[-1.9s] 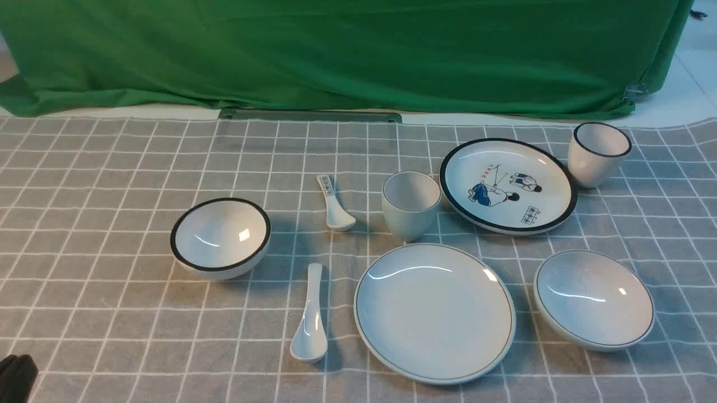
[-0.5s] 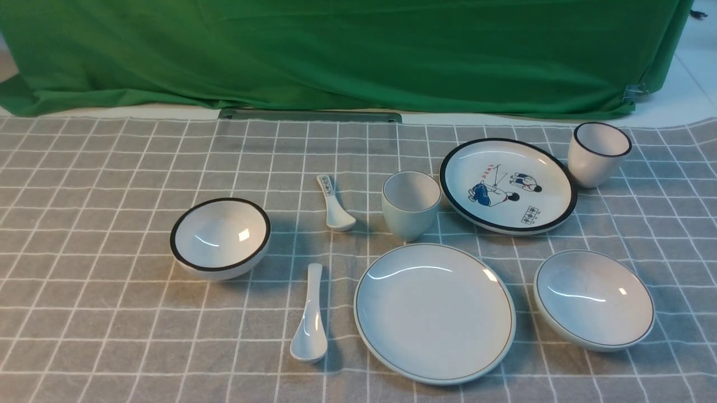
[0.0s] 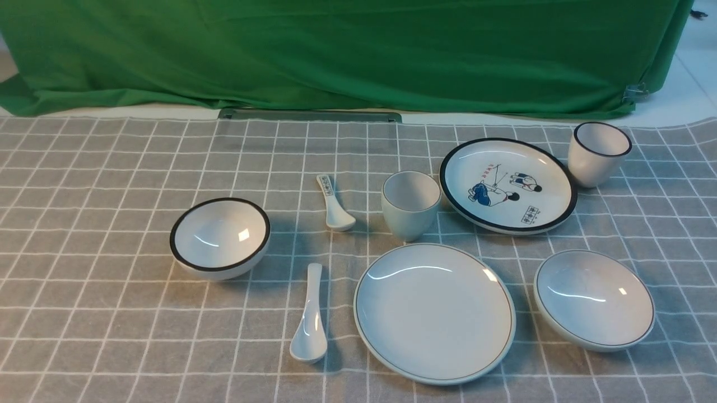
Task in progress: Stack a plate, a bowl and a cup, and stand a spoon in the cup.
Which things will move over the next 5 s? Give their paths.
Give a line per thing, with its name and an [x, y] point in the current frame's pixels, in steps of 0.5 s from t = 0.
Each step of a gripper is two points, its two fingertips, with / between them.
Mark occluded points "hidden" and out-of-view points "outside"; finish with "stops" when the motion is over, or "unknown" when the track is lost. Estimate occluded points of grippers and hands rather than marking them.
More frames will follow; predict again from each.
white bowl with thin rim: [594, 300] [594, 300] [594, 300] [579, 292] [503, 253] [469, 273] [447, 297] stops
white cup with thin rim: [410, 206] [410, 206] [410, 206] [410, 206] [410, 206] [410, 206] [410, 206] [410, 206] [436, 166] [458, 224] [452, 275]
robot's left gripper: outside outside [106, 320]/[107, 320] [110, 325]/[110, 325] [111, 315]/[111, 315] [113, 314]/[113, 314] [113, 316]/[113, 316] [113, 320]/[113, 320] [113, 320]/[113, 320] [113, 308]/[113, 308] [114, 307]/[114, 307]
robot's right gripper: outside outside [664, 296]/[686, 296] [622, 313]/[654, 316] [563, 239]/[569, 239] [480, 287]/[486, 286] [455, 226]/[488, 221] [424, 180]/[457, 177] [433, 183]/[439, 182] [484, 196]/[490, 195] [464, 255]/[470, 253]

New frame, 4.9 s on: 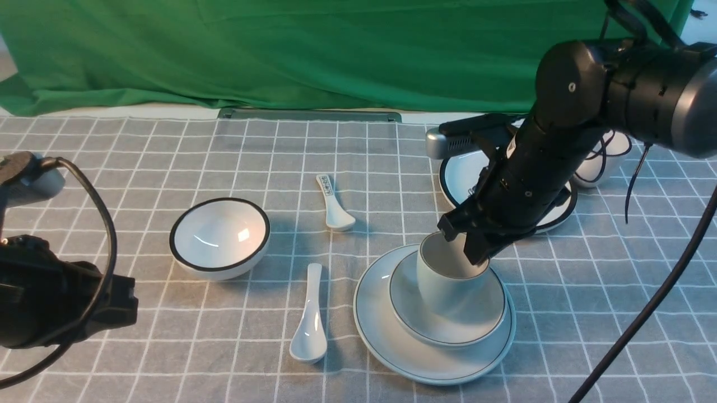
plain white ceramic spoon: [309, 317] [309, 317] [309, 317] [309, 317] [309, 317] [301, 316] [376, 247] [451, 178] [462, 215] [459, 244] [452, 250]
robot's left gripper: [114, 307]/[114, 307] [114, 307]/[114, 307] [189, 269]/[189, 269] [312, 255]/[315, 256] [302, 259]/[340, 267] [315, 276]/[327, 279] [357, 180]/[370, 183] [475, 107]/[489, 111] [496, 158]/[509, 163] [488, 194]/[500, 200] [419, 162]/[441, 173]
robot's right gripper: [467, 255]/[473, 253] [457, 265]/[479, 257] [555, 180]/[574, 170] outside outside outside outside outside outside outside outside

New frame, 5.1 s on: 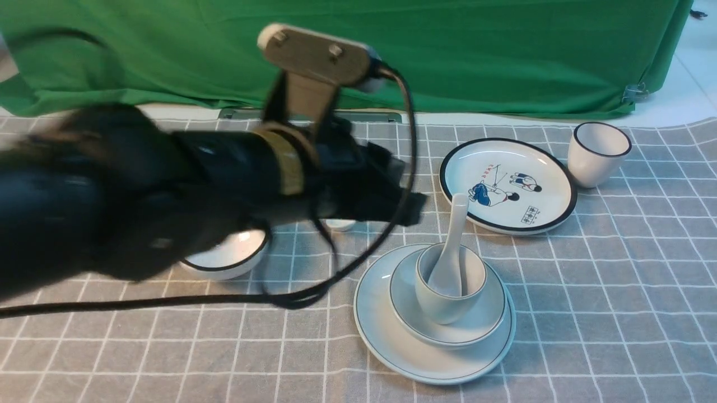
robot's left gripper: [386, 152]/[399, 159] [188, 290]/[188, 290] [135, 336]/[136, 337] [134, 335]/[135, 336] outside outside/[0, 365] stops

